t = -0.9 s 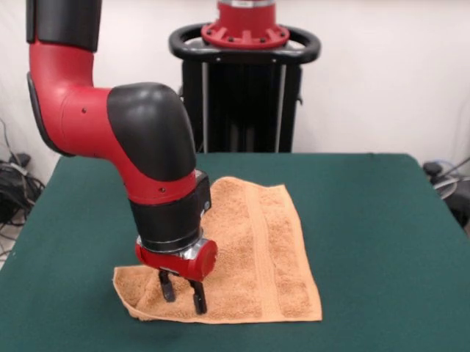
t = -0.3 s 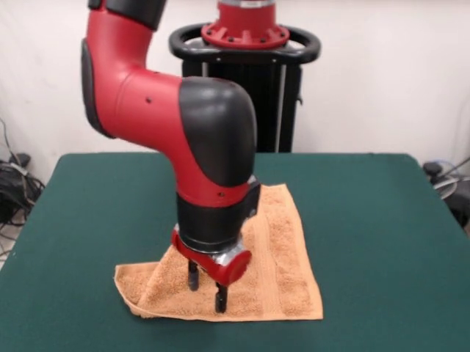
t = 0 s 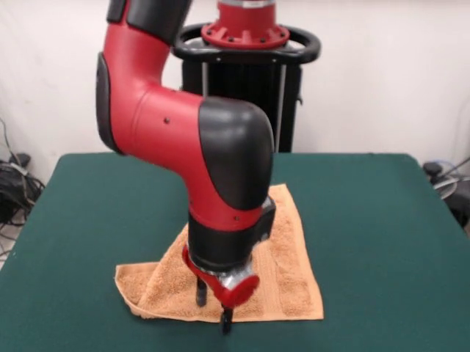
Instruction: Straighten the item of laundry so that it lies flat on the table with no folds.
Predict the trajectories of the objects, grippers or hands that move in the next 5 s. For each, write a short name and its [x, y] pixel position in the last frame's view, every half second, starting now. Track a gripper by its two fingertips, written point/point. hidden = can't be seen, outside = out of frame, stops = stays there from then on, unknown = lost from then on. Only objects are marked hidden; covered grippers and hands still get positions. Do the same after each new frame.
orange towel: [232, 259] [233, 260] [233, 260] [233, 261] [234, 268] [234, 290] [235, 305] [235, 311] [230, 311] stops
gripper: [223, 322]/[205, 304] [224, 335]/[207, 315] [223, 338]/[206, 317] [223, 338]/[208, 317] [223, 343]/[209, 322] outside outside outside outside outside [197, 328]/[197, 328]

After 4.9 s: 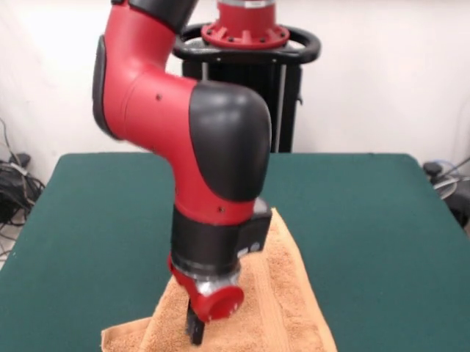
gripper: [194, 345]/[194, 345] [207, 283]/[207, 283] [193, 271]/[193, 271] [192, 277]/[181, 259] [156, 272]/[146, 253] [133, 269]/[124, 251] [155, 213]/[142, 197] [150, 196]/[136, 181] [126, 196]/[113, 182] [40, 181]/[31, 167] outside

